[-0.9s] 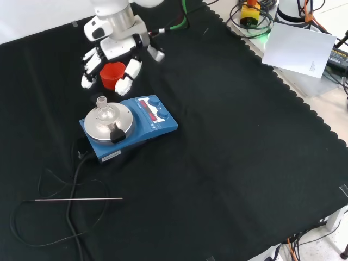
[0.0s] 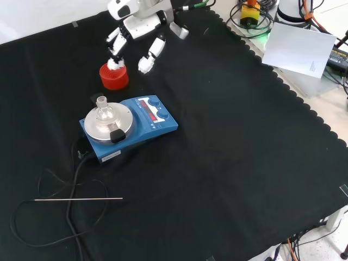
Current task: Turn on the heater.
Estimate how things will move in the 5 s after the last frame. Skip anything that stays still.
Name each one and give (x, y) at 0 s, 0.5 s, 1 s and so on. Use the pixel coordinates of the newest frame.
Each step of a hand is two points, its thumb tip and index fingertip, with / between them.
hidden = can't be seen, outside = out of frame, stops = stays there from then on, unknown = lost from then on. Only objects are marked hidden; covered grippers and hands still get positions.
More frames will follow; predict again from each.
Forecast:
white robot hand: (143, 70)/(113, 67) (162, 71)/(133, 73) (173, 74)/(145, 80) (178, 80)/(152, 89) (184, 85)/(159, 97) (187, 90)/(162, 103) (189, 95)/(165, 109) stops

